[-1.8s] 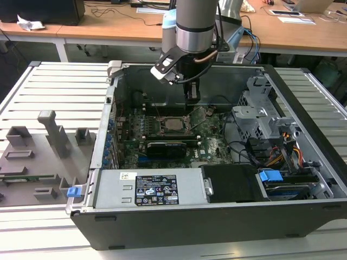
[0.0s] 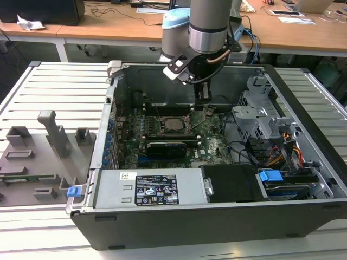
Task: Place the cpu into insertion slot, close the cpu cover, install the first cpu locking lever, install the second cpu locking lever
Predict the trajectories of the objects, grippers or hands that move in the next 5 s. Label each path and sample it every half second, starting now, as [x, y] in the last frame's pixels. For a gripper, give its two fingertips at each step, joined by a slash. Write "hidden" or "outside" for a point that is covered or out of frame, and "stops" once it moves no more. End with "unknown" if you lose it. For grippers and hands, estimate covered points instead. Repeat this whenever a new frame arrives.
gripper: [198, 116]/[198, 115] [201, 115]/[201, 115] [204, 115]/[204, 115] [206, 115]/[206, 115] [208, 115]/[208, 115] [211, 118]/[211, 118] [211, 119]/[211, 119] [211, 121]/[211, 121] [208, 122]/[208, 121] [205, 122]/[205, 121] [204, 121]/[203, 121]

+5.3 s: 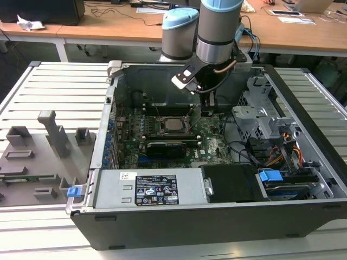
gripper: [203, 121]/[203, 121] [202, 121]/[202, 121] [201, 121]/[201, 121] [199, 121]/[199, 121] [198, 121]/[198, 121] [197, 121]/[197, 121] [197, 121]/[197, 121] stops

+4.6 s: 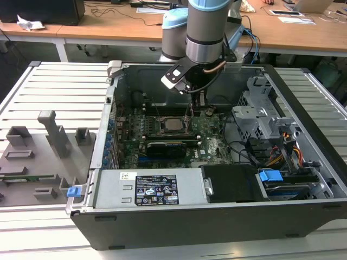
metal cpu cover: [189, 115] [188, 115] [187, 115] [186, 115] [185, 115] [183, 115] [181, 115] [180, 116] [179, 117] [178, 118] [177, 119]
gripper: [195, 121]/[195, 121] [194, 121]/[194, 121] [193, 121]/[193, 121] [192, 121]/[192, 121] [189, 121]/[189, 121] [186, 121]/[186, 121] [185, 122]/[185, 122] [183, 123]/[183, 123] [182, 125]/[182, 125] [180, 126]/[180, 126] [178, 126]/[178, 126]

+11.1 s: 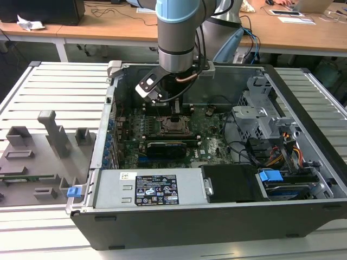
gripper: [174, 127]/[174, 127] [174, 126]/[174, 126] [174, 126]/[174, 126] [174, 125]/[174, 125] [174, 123]/[174, 123] [175, 120]/[175, 120] [175, 116]/[175, 116] stops

